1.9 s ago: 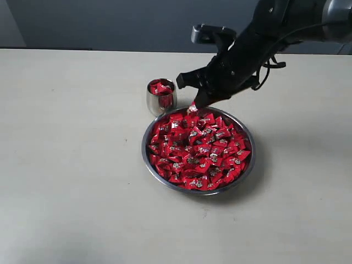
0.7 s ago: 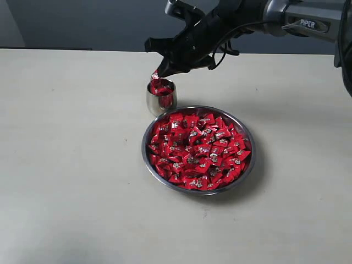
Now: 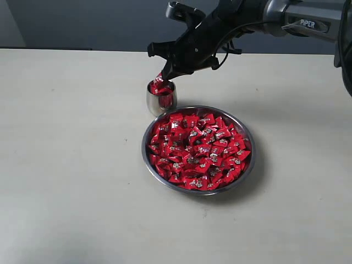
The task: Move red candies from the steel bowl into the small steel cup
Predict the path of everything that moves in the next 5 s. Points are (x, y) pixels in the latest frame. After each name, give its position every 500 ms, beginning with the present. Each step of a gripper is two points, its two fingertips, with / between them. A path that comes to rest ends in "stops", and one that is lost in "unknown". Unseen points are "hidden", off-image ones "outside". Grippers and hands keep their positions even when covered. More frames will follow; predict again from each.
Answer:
robot's right gripper: (163, 77)/(163, 77) (164, 78)/(164, 78) (163, 79)/(165, 79) (159, 78)/(169, 79) (158, 59)/(169, 60) (174, 53)/(174, 53) (205, 50)/(205, 50) (233, 56)/(233, 56) (253, 46)/(253, 46) (271, 32)/(271, 32) outside

